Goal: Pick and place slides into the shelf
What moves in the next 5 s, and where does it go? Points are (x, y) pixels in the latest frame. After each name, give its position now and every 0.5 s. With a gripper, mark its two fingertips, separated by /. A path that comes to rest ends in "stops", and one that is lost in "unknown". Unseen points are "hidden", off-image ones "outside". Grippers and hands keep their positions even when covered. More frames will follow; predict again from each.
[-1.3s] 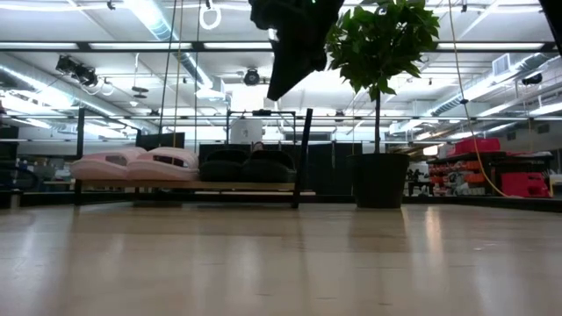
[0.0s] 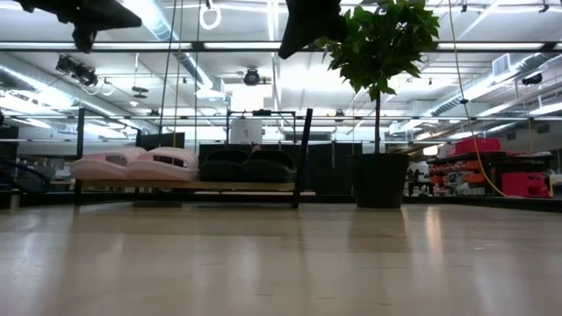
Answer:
robot's left gripper: (143, 25)/(143, 24) (124, 25)/(124, 25) (138, 45)/(138, 45) (144, 57)/(144, 57) (145, 71)/(145, 71) (143, 74)/(142, 74) stops
robot's right gripper: (282, 56)/(282, 57) (282, 63)/(283, 63) (283, 63)/(283, 63) (282, 62)/(282, 62) (291, 68)/(291, 68) (315, 59)/(315, 59) (400, 90)/(400, 90) (439, 92)/(439, 92) (451, 78)/(451, 78) (449, 82)/(449, 82) (447, 86)/(447, 87)

